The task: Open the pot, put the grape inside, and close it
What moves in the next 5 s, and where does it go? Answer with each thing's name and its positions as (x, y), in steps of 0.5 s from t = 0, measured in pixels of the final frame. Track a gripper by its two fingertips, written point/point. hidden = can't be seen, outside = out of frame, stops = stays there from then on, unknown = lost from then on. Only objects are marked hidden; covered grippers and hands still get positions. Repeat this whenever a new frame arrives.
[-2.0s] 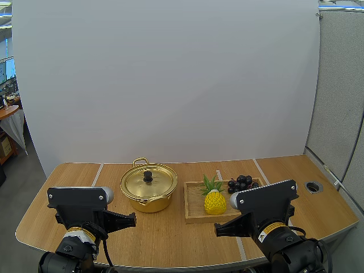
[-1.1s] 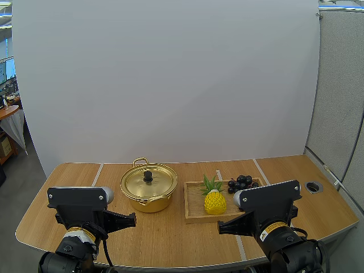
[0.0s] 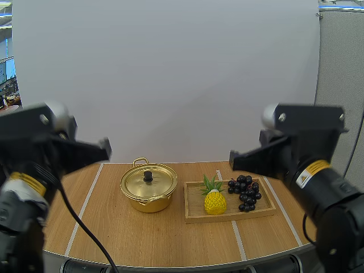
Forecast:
robot's left gripper: (73, 118)/(73, 118) (42, 108)/(42, 108) (58, 105)/(58, 105) (85, 109)/(86, 109) (81, 115)/(103, 118) (87, 114)/(117, 128) (127, 134)/(148, 150) (135, 144)/(152, 157) (144, 159)/(160, 170) (144, 164)/(160, 175) (148, 168)/(154, 172)
robot's right gripper: (265, 135)/(265, 135) (279, 133)/(279, 133) (272, 136)/(272, 136) (256, 151)/(256, 151) (241, 154)/(265, 152) (236, 153)/(269, 151) stops

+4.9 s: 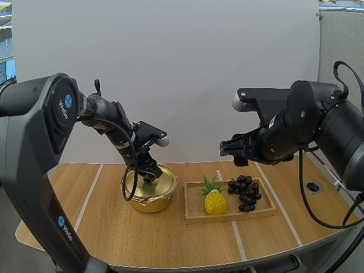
gold pot lid with black knob: (148, 181) (148, 165) (131, 67) (104, 0) hidden hidden hidden hidden hidden hidden hidden
robot's left gripper: (146, 166)/(157, 173) (148, 161)/(154, 165) (129, 36)/(137, 42) outside outside stops
robot's right gripper: (236, 153)/(269, 151) (236, 153)/(269, 151) (236, 153)/(269, 151) (236, 153)/(269, 151) (239, 152)/(271, 149) (235, 162)/(264, 159) (244, 169)/(271, 167) (241, 178)/(266, 175) (240, 185)/(263, 182) (237, 191)/(260, 187) (240, 194)/(254, 192)

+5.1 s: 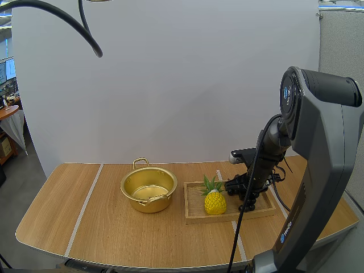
bunch of dark grapes: (245, 192) (245, 155) (234, 118) (173, 125) (147, 149) (147, 164) (148, 175) (149, 179) (149, 180) (148, 184) (148, 184)
robot's right gripper: (241, 194)/(254, 192) (245, 166)/(258, 164) (227, 115)/(243, 113) (161, 124)/(176, 121) (145, 149)/(158, 145) (143, 163)/(155, 160) (145, 177)/(156, 173) (148, 187)/(158, 182) (146, 180)/(157, 176) (141, 177)/(161, 170) (135, 140)/(158, 133)

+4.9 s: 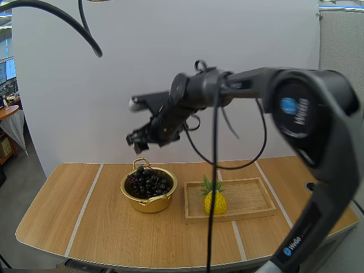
robot's right gripper: (137, 152)/(159, 145) (133, 132)/(157, 127) (143, 130)/(143, 130) (136, 146)/(136, 146) (137, 153)/(137, 153) (139, 162)/(139, 162) (141, 170)/(141, 170) (142, 173)/(142, 173) (142, 171)/(142, 171) (141, 148)/(141, 148) (153, 126)/(153, 126)

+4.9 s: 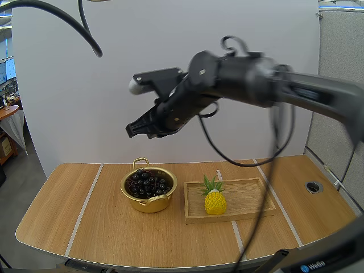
gold pot lid with black knob: hidden hidden hidden (116, 14) (129, 47) (143, 109) (149, 160) (151, 174) (151, 179) (149, 180) (148, 181)
robot's left gripper: outside outside outside outside (128, 17)/(137, 22) (144, 86)/(151, 91) (150, 156)/(155, 160) (152, 159)/(157, 164) (152, 166)/(157, 171) (150, 167)/(154, 172) (149, 169)/(154, 174)
robot's right gripper: (148, 130)/(148, 130) (189, 141)/(189, 141) (221, 173)/(221, 173) (234, 180)/(234, 180) (238, 179)/(238, 179) (241, 178)/(241, 178) stops

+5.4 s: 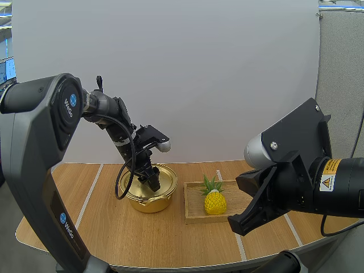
robot's left gripper: (146, 171)/(158, 183) (139, 124)/(153, 139) (115, 55)/(141, 81) (87, 28)/(122, 53) (88, 39)/(89, 39) (49, 92)/(50, 91) (92, 137)/(93, 137) (107, 172)/(108, 172) (108, 196)/(108, 196) stops
robot's right gripper: (243, 177)/(243, 177) (243, 177)/(243, 177) (243, 176)/(243, 176) (243, 176)/(243, 176) (246, 175)/(246, 175) (266, 126)/(266, 126) (259, 137)/(259, 137) (247, 194)/(247, 194) (247, 203)/(247, 203) stops

